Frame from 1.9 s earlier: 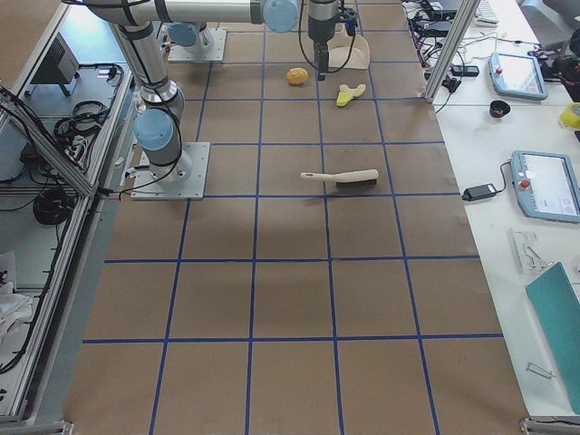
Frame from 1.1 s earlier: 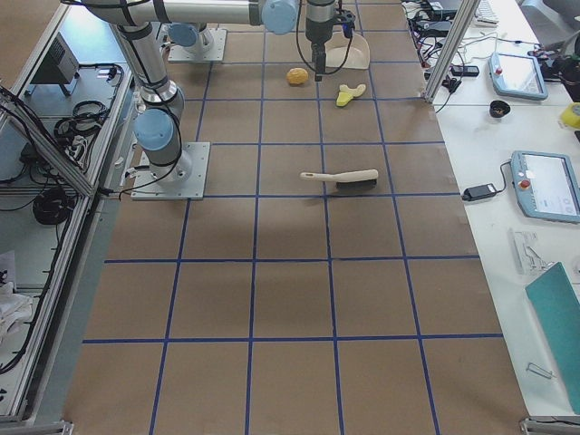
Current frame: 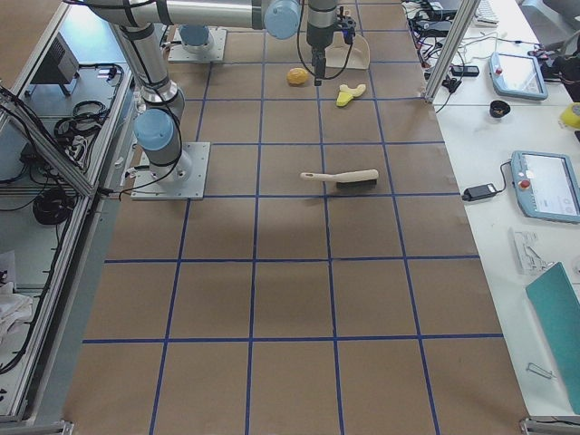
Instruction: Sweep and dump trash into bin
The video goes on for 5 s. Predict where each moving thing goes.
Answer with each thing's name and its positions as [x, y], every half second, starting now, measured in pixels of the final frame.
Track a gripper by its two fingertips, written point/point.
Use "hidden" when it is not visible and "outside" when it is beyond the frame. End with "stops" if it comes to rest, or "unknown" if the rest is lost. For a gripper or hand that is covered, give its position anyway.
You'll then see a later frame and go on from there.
robot's left gripper: outside outside outside outside [342, 14]/[360, 15] [339, 19]/[353, 21] [334, 19]/[348, 20] [339, 21]/[352, 21] [341, 26]/[353, 26] [344, 29]/[350, 30] [347, 25]/[353, 25]
robot's right gripper: [315, 68]/[317, 86] [311, 79]/[314, 97] [317, 95]/[320, 114] [320, 109]/[323, 128] [308, 140]/[311, 159] [305, 156]/[308, 176] [309, 167]/[313, 186] [309, 166]/[312, 184] [314, 170]/[317, 188] [315, 172]/[318, 188] [315, 175]/[316, 183]

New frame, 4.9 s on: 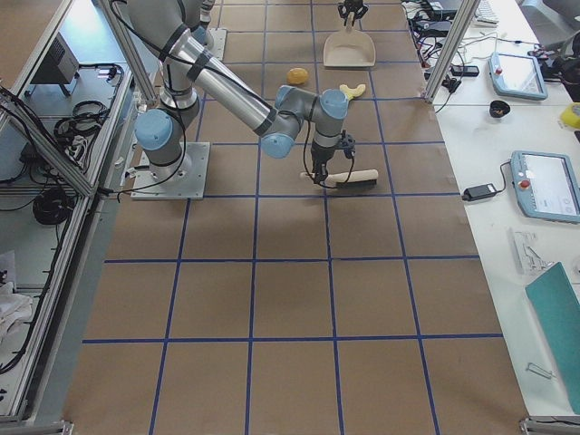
cream hand brush with black bristles: [345, 178] [345, 177] [347, 170] [349, 163] [351, 154] [350, 136] [346, 119] [343, 106] [342, 97] [340, 87] [340, 77]
beige dustpan: [349, 48] [355, 48] [354, 54] [352, 62] [350, 68] [350, 66] [350, 66] [351, 66] [350, 68] stops
yellow sponge piece: [344, 99] [344, 99] [344, 99] [344, 99] [344, 99] [344, 99] [343, 98] [343, 94] [344, 86] [344, 79] hidden
pale curved peel piece: [353, 90] [353, 90] [353, 90] [353, 90] [353, 90] [353, 90] [353, 90] [355, 88] [358, 83] [360, 78] [361, 77]
robot's left gripper: [345, 26]/[352, 26] [349, 27]/[356, 28] [353, 36]/[359, 36] [351, 39]/[358, 39] [343, 46]/[349, 47] [343, 42]/[349, 43] [343, 40]/[349, 41] [342, 41]/[349, 41] [342, 44]/[349, 44] stops
robot's right gripper: [315, 175]/[316, 184] [314, 177]/[315, 182] [315, 176]/[316, 181] [320, 165]/[321, 171] [319, 153]/[319, 159] [319, 133]/[319, 139] [316, 116]/[317, 121] [316, 101]/[316, 105] [314, 95]/[313, 99] [311, 84]/[311, 88] [309, 70]/[309, 75]

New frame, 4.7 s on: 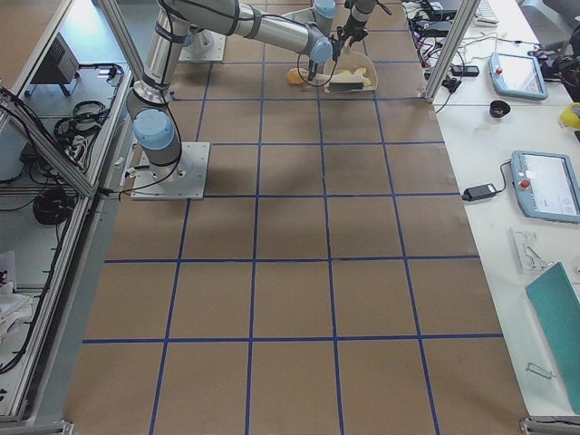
cream hand brush with black bristles: [339, 82] [341, 73] [343, 64] [344, 64] [342, 64] [340, 64] [337, 63] [336, 59] [334, 52] [332, 43] [329, 41]
beige dustpan: [350, 71] [348, 71] [347, 71] [345, 63] [344, 60] [343, 57] [342, 55] [339, 54] [336, 53] [333, 48] [330, 39]
yellow sponge piece: [344, 76] hidden hidden hidden hidden hidden hidden hidden hidden [331, 54] [329, 46]
pale curved peel piece: [362, 76] [361, 78] [361, 79] [361, 74] hidden hidden hidden hidden hidden [346, 58] [344, 49]
robot's left gripper: [342, 47]/[348, 47] [342, 48]/[349, 49] [344, 51]/[351, 52] [343, 44]/[350, 45] [338, 39]/[345, 41] [338, 38]/[345, 40] [338, 39]/[345, 41] [338, 39]/[345, 41] [337, 38]/[344, 40] [335, 36]/[342, 38] [334, 27]/[341, 30]
robot's right gripper: [310, 77]/[310, 81] [309, 66]/[308, 70] [314, 63]/[314, 68] [314, 62]/[314, 66] [313, 62]/[313, 66] [313, 58]/[312, 63] [307, 59]/[306, 63] [304, 52]/[303, 55] [304, 43]/[303, 47] [305, 27]/[303, 32] [299, 26]/[296, 31]

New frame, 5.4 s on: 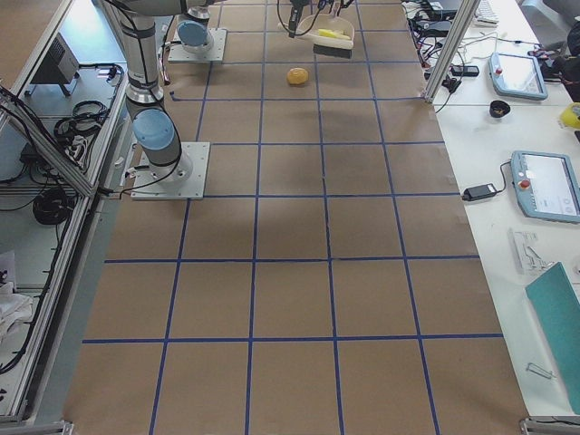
cream hand brush with black bristles: [325, 44] [312, 67] [303, 77] [297, 80] [298, 67] [299, 61] stops
beige dustpan: [328, 29] [318, 22] [310, 23] [303, 30] [307, 37] [308, 39] [307, 35] [304, 32] [300, 30] [302, 34] [303, 38]
yellow sponge piece: [326, 34] [316, 27] [308, 28] [301, 35] [306, 43] [308, 45] [307, 41] [304, 37] [300, 35] [302, 40] [304, 44]
pale curved peel piece: [341, 35] [330, 28] [321, 28] [315, 35] [320, 43] [322, 44] [320, 40] [317, 36] [314, 35] [315, 39] [317, 44]
robot's left gripper: [330, 15]/[336, 18] [311, 2]/[317, 3] outside [300, 6]/[306, 7] [306, 16]/[312, 17] [305, 22]/[312, 23] [304, 15]/[310, 16] [301, 11]/[308, 12] [298, 10]/[304, 11] [299, 9]/[306, 10] [300, 16]/[306, 17]
robot's right gripper: [293, 35]/[291, 39] [280, 61]/[279, 65] [275, 73]/[275, 77] [269, 74]/[268, 78] [270, 67]/[269, 71] [273, 58]/[273, 62] stops

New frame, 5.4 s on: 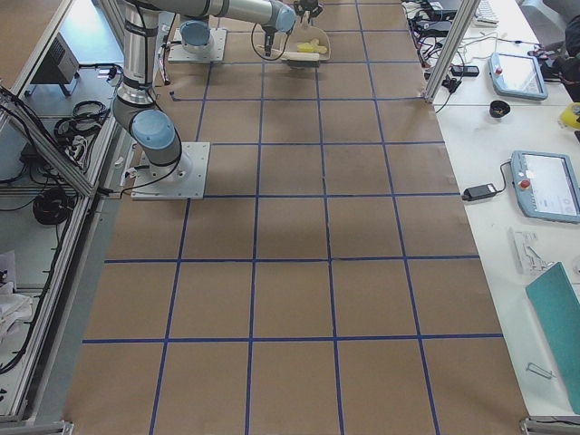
cream hand brush with black bristles: [295, 58] [300, 53] [302, 52] [306, 52] [316, 56] [327, 61] [339, 81] [353, 106] [362, 127] [366, 144] [363, 159]
yellow sponge piece: [305, 48] [305, 45] [306, 40] [307, 36] hidden hidden hidden hidden hidden hidden hidden
robot's left gripper: [301, 23]/[308, 24] [303, 28]/[310, 29] [304, 27]/[311, 28] [309, 15]/[316, 16] outside outside outside outside outside outside outside
robot's right gripper: [269, 53]/[268, 57] [274, 47]/[273, 51] [277, 47]/[276, 50] [275, 45]/[274, 48] [279, 45]/[278, 48] [297, 53]/[296, 57] [314, 75]/[314, 80] [326, 107]/[326, 112] [330, 126]/[331, 131] [334, 145]/[335, 150] [331, 171]/[332, 176]

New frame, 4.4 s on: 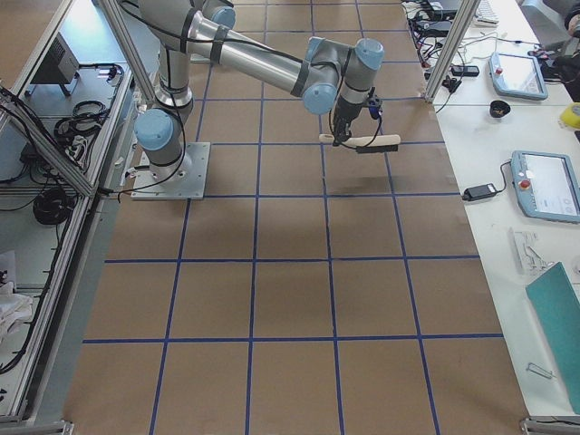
cream hand brush with black bristles: [366, 142] [363, 157] [360, 172] [360, 176] [360, 176] [361, 176] [359, 176] [357, 177] stops
robot's right gripper: [334, 142]/[335, 147] [332, 169]/[332, 174] [328, 175]/[329, 180] [328, 175]/[329, 180] [328, 175]/[329, 180] [329, 176]/[329, 181] [327, 179]/[328, 184] [327, 177]/[327, 183] [324, 175]/[325, 181] stops

